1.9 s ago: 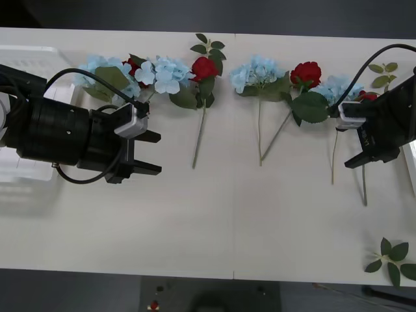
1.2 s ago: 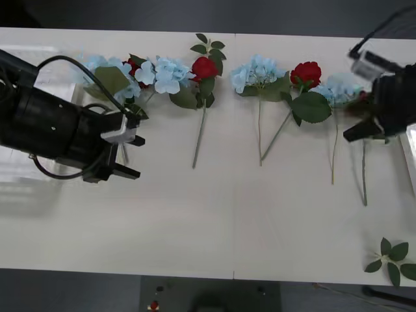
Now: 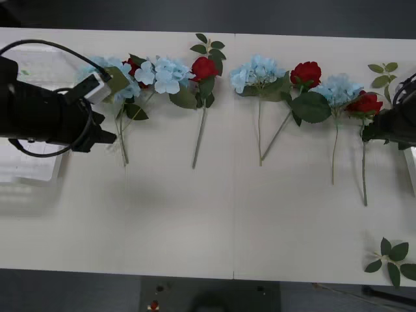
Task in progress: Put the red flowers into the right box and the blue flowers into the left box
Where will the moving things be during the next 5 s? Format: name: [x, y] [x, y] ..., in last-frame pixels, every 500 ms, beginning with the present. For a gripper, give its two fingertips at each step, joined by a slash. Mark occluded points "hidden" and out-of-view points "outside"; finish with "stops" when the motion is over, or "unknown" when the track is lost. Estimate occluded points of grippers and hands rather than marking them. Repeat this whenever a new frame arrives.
blue hydrangea: [110, 96] [110, 96] [110, 96] [110, 96] [112, 99] [115, 103] [116, 106] [114, 103] [111, 101] [114, 101] [123, 101]
blue hydrangea: [331, 114] [331, 114] [331, 114] [331, 114] [334, 115] [337, 115] stops
robot's left gripper: [111, 136]/[102, 121] [132, 128]/[120, 115] [129, 109]/[115, 96] [107, 101]/[78, 83] [103, 108]/[74, 91] [137, 112]/[111, 96] [135, 120]/[110, 102] [127, 124]/[101, 106] [119, 122]/[104, 111] [112, 118]/[112, 117] [114, 121]/[114, 121]
robot's right gripper: [367, 138]/[398, 146] [354, 152]/[382, 160] [357, 151]/[365, 153] [362, 154]/[362, 154] outside outside outside outside outside outside outside

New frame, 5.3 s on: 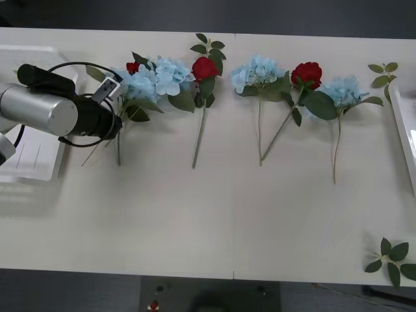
blue hydrangea: [124, 101] [107, 86] [70, 68] [33, 50] [13, 39] [13, 43] [10, 55] [4, 68] [10, 86] [23, 103] [23, 103]
blue hydrangea: [339, 115] [339, 115] [339, 115] [339, 115] [336, 115] [356, 90] [346, 53] [305, 21] [231, 11] [147, 18] [120, 26]
robot's left gripper: [115, 121]/[115, 121] [89, 104]/[89, 104] [45, 74]/[45, 74] [1, 73]/[0, 73] outside outside outside outside outside outside [50, 69]/[39, 63]
robot's right gripper: outside [357, 132]/[379, 135] [325, 138]/[345, 143] [328, 135]/[348, 138] [331, 142]/[335, 142] [340, 136]/[340, 136] outside [338, 32]/[338, 31] [226, 80]/[226, 80] [157, 49]/[157, 49] [115, 65]/[116, 64]

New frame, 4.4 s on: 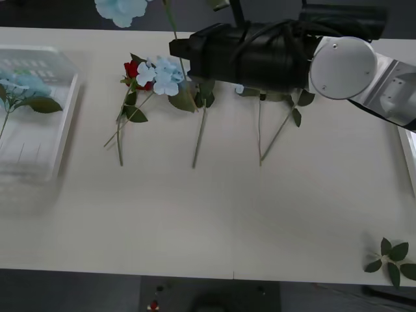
blue hydrangea: [153, 16] [125, 24] [98, 33] [98, 33] [98, 33] [98, 33] [98, 32] [99, 32] [100, 32] [101, 31] [81, 33]
robot's left gripper: outside [36, 74]/[21, 70] [70, 72]/[69, 65] [50, 76]/[61, 72] [101, 95]/[105, 91] [122, 91]/[125, 87] [130, 88]/[132, 86] [133, 86]/[133, 86] [133, 86]/[133, 86] [133, 86]/[133, 86] [126, 85]/[126, 85]
robot's right gripper: [171, 44]/[171, 44] [116, 64]/[116, 64] [116, 65]/[116, 64] [116, 65]/[116, 64] [116, 65]/[116, 64] [116, 65]/[116, 64] [116, 65]/[116, 64] [119, 64]/[119, 64] [112, 65]/[126, 63] [101, 68]/[135, 61] [120, 35]/[152, 37]

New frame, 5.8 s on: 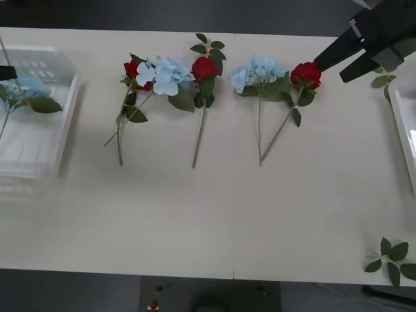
blue hydrangea: [260, 94] [260, 94] [260, 94] [260, 94] [260, 94] [260, 94] [254, 95] [251, 96] stops
red rose: [296, 101] [296, 101] [296, 101] [296, 101] [298, 103] [294, 105] [351, 62] [408, 12] hidden hidden [412, 104]
blue hydrangea: [3, 42] [3, 42] [3, 67] [6, 84] [29, 93] [36, 97] stops
robot's left gripper: [17, 72]/[17, 72] outside outside outside outside [0, 141]/outside [12, 101]/[2, 94] [61, 81]/[51, 76] [100, 87]/[80, 87] [122, 97]/[103, 96] [135, 85]/[117, 84]
robot's right gripper: [319, 64]/[341, 76] [268, 63]/[300, 83] [270, 89]/[296, 113] [284, 121]/[311, 139] [284, 120]/[309, 134] [281, 128]/[283, 128] [307, 105]/[307, 105] outside outside outside outside

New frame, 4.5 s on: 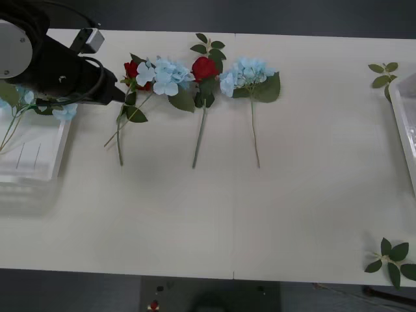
red rose: [132, 103] [132, 103] [132, 103] [132, 103] [132, 103] [132, 103] [132, 103] [130, 102] [130, 101] [121, 99] [93, 80]
blue hydrangea: [251, 96] [251, 96] [251, 96] [251, 96] [251, 96] [251, 96] [251, 96] [250, 95] [249, 96] [291, 85] [329, 82]
robot's left gripper: [122, 97]/[103, 96] [135, 85]/[117, 84] [127, 85]/[110, 85] [133, 83]/[103, 81] [140, 102]/[110, 103] [132, 100]/[102, 100] [136, 108]/[106, 106] [133, 102]/[119, 101] [127, 101]/[127, 101] [125, 100]/[124, 100] [90, 87]/[90, 87]
robot's right gripper: outside outside [395, 89]/outside [280, 95]/[311, 106] [247, 106]/[272, 114] [241, 111]/[265, 118] [235, 111]/[259, 116] [237, 112]/[252, 114] [247, 115]/[247, 115] [285, 105]/[285, 105] [344, 99]/[345, 99]

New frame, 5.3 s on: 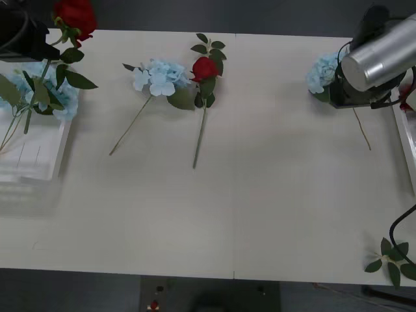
red rose: [63, 53] [68, 44] [99, 52] [130, 60] [151, 62] [171, 63] [179, 65] [198, 66] [203, 66] [205, 64] [208, 62]
blue hydrangea: [338, 91] [344, 107] [346, 109] stops
robot's left gripper: [56, 55]/[56, 55] [65, 32]/[65, 32] [89, 36]/[89, 36] [127, 52]/[126, 52] [165, 58]/[165, 58] [168, 65]/[168, 64] [172, 66]/[172, 66] [195, 67]/[195, 67] [195, 67]/[195, 67] [198, 70]/[193, 65] [204, 78]/[188, 59]
robot's right gripper: [349, 102]/[350, 101] [354, 121]/[354, 121] [341, 130]/[368, 123] [321, 84]/[359, 90] [317, 79]/[343, 81] [253, 131]/[275, 116] [183, 142]/[210, 130] [152, 129]/[179, 123] [163, 124]/[172, 123] [168, 123]/[168, 123] [185, 122]/[185, 122]

